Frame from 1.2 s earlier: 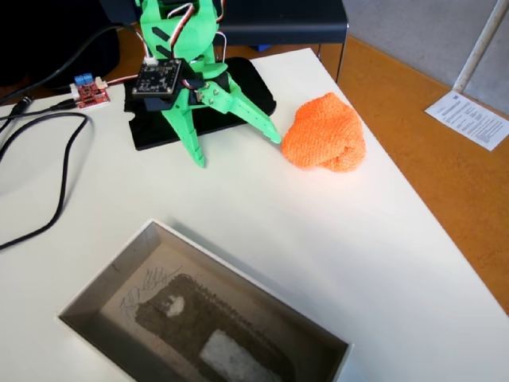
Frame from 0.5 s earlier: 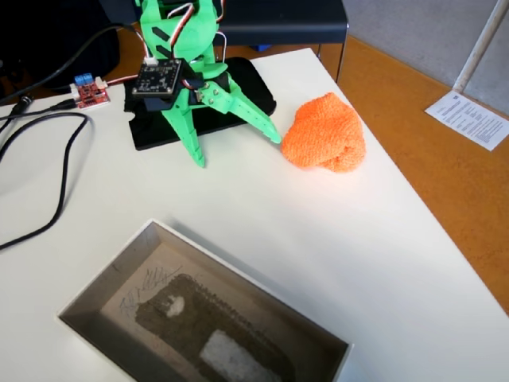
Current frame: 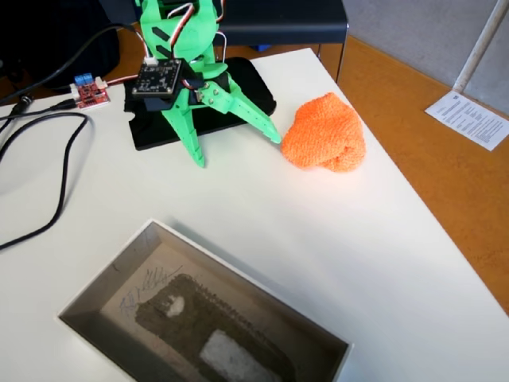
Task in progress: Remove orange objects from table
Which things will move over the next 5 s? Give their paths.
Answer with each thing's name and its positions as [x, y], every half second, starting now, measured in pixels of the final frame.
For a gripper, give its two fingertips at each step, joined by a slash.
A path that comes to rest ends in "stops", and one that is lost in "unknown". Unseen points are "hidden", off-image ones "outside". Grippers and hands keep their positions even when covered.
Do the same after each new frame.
orange knitted cloth: [324, 134] [324, 134] [324, 134] [324, 134] [324, 134] [324, 134] [324, 134] [324, 135] [324, 136] [324, 137] [332, 147]
green robot gripper: [203, 166]/[279, 142] [203, 166]/[279, 142] [203, 166]/[279, 142] [199, 169]/[276, 138] [224, 147]/[310, 98] [267, 108]/[367, 33] [297, 108]/[358, 37] [305, 120]/[344, 57] [297, 140]/[327, 89] [289, 161]/[310, 121] [295, 170]/[311, 136]

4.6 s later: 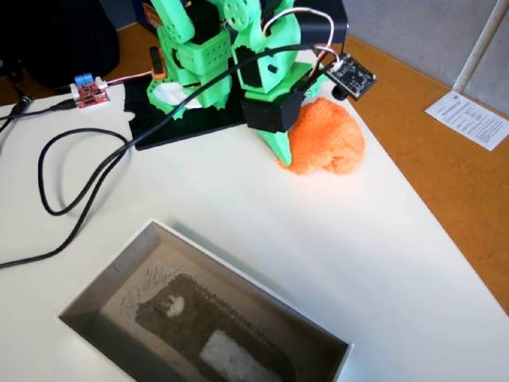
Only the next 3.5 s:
orange knitted cloth: [324, 138] [334, 149] [321, 164] [215, 196] [109, 228] [105, 240] [110, 244] [313, 122]
green robot gripper: [288, 165]/[307, 127] [297, 171]/[312, 138] [286, 181]/[302, 153] [196, 202]/[229, 185] [106, 223]/[156, 216] [101, 229]/[152, 224] [104, 231]/[155, 226] [266, 152]/[319, 121]

